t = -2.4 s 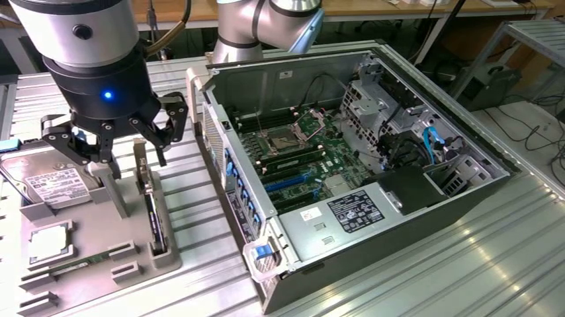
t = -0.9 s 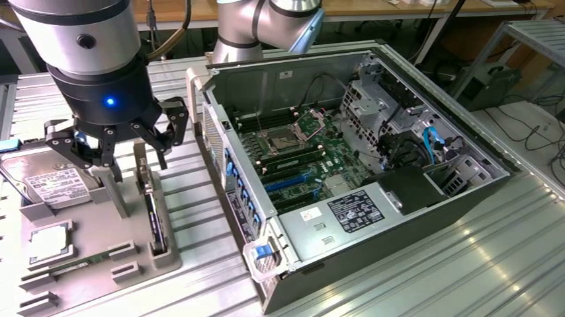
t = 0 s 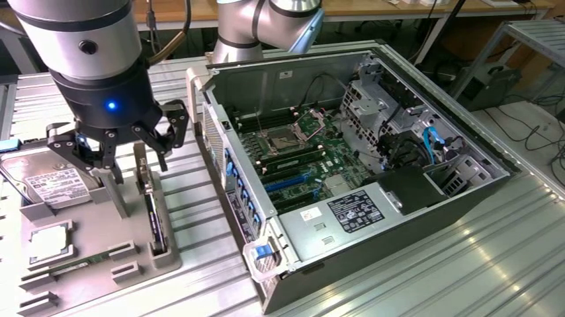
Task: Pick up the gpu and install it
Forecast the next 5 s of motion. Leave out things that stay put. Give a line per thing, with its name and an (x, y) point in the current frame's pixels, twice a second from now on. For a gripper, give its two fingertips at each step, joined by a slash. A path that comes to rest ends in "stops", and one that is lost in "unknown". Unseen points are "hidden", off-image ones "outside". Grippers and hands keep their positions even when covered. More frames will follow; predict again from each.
gripper: (162, 167)/(122, 178) (162, 169)/(123, 180) (162, 170)/(123, 181) (163, 171)/(123, 182) (163, 172)/(124, 183) (163, 173)/(124, 184) (163, 174)/(125, 185) (164, 175)/(125, 186) (164, 177)/(126, 188) stops

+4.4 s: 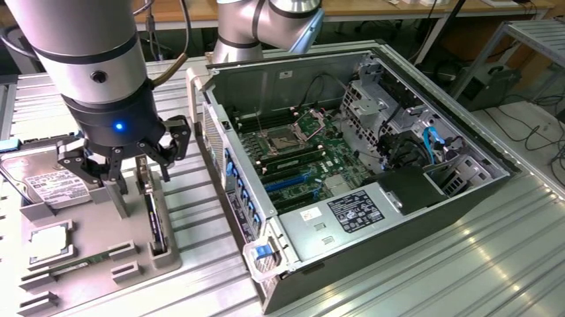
gripper: (164, 178)/(127, 189) (165, 180)/(127, 191) (166, 183)/(128, 194) (167, 186)/(129, 197) (167, 189)/(130, 200) stops

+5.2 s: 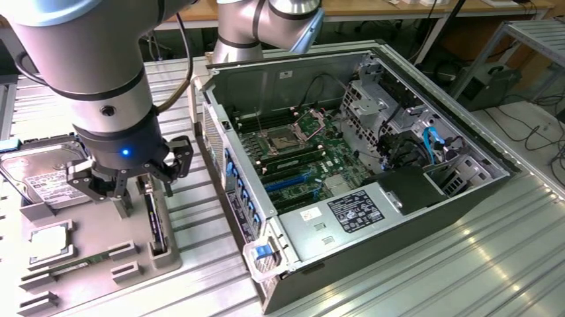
gripper: (168, 193)/(131, 204) (168, 193)/(132, 204) (168, 194)/(132, 205) (168, 195)/(132, 206) (168, 198)/(132, 208) (168, 200)/(133, 210) (168, 202)/(133, 212) stops

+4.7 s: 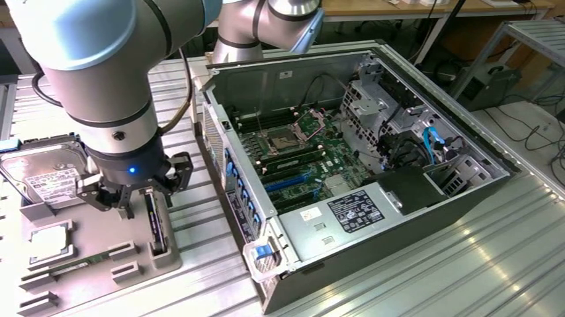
gripper: (168, 204)/(134, 214) (168, 210)/(137, 218) (160, 213)/(148, 216) (159, 210)/(147, 213) (158, 209)/(147, 213) (158, 209)/(146, 212) stops

